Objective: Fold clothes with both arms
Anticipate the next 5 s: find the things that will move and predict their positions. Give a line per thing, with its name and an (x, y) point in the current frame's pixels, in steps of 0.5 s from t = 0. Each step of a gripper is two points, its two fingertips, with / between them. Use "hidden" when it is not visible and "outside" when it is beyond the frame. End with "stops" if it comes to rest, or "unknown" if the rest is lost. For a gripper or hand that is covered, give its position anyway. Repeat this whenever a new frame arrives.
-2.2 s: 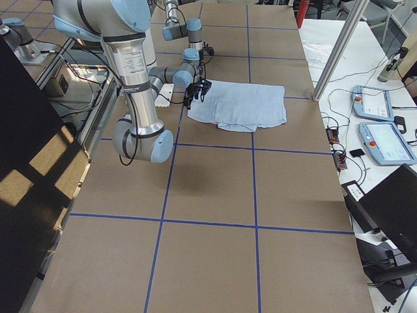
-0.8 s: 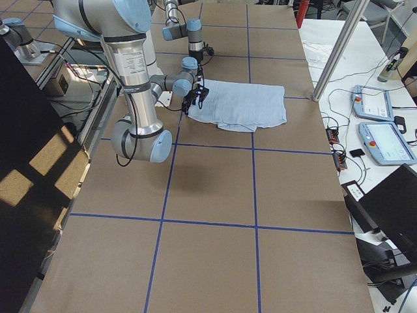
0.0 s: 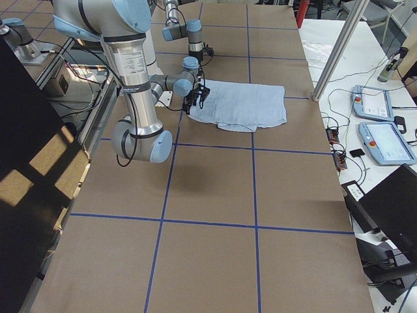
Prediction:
light blue shirt: (238, 105) (239, 105) (239, 105) (237, 104) (235, 103) (223, 99) (215, 97) (219, 97) (223, 98) (227, 97) (228, 96)
robot's left gripper: (199, 82)/(199, 82) (199, 82)/(199, 82) (199, 82)/(199, 82) (199, 82)/(199, 82) (198, 77)/(198, 78) (181, 70)/(181, 70) (173, 60)/(173, 60) (200, 61)/(200, 61) (223, 64)/(223, 64) (234, 69)/(234, 69) (239, 73)/(239, 73)
robot's right gripper: (194, 106)/(188, 114) (193, 107)/(189, 113) (193, 108)/(191, 110) (194, 106)/(194, 106) (193, 99)/(193, 100) (182, 87)/(182, 87) (179, 80)/(178, 80) (200, 82)/(200, 82) (225, 83)/(225, 83) (244, 87)/(244, 87) (247, 92)/(247, 92)

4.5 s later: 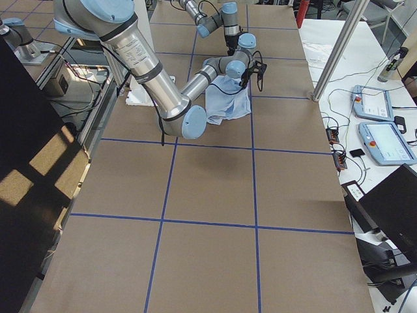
robot's left gripper: (234, 69)/(235, 69) (239, 73)/(239, 73) (242, 71)/(245, 72) (247, 61)/(253, 64) (247, 46)/(252, 48) (248, 22)/(249, 26) outside/(246, 4) outside outside outside outside
robot's right gripper: (245, 88)/(244, 88) (247, 92)/(247, 93) (248, 92)/(246, 96) (251, 82)/(247, 94) (260, 93)/(259, 106) (273, 115)/(277, 129) (269, 149)/(275, 167) (257, 168)/(263, 188) (251, 179)/(255, 200) (249, 182)/(252, 203) (248, 184)/(251, 205)

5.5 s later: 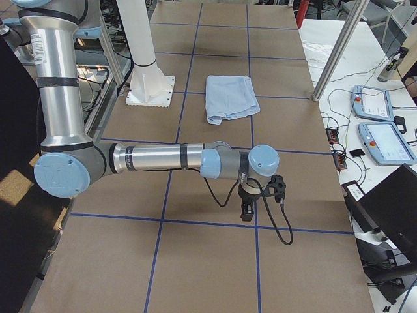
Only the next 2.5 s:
robot's right gripper: (243, 193)/(244, 215) (237, 200)/(237, 224) stops

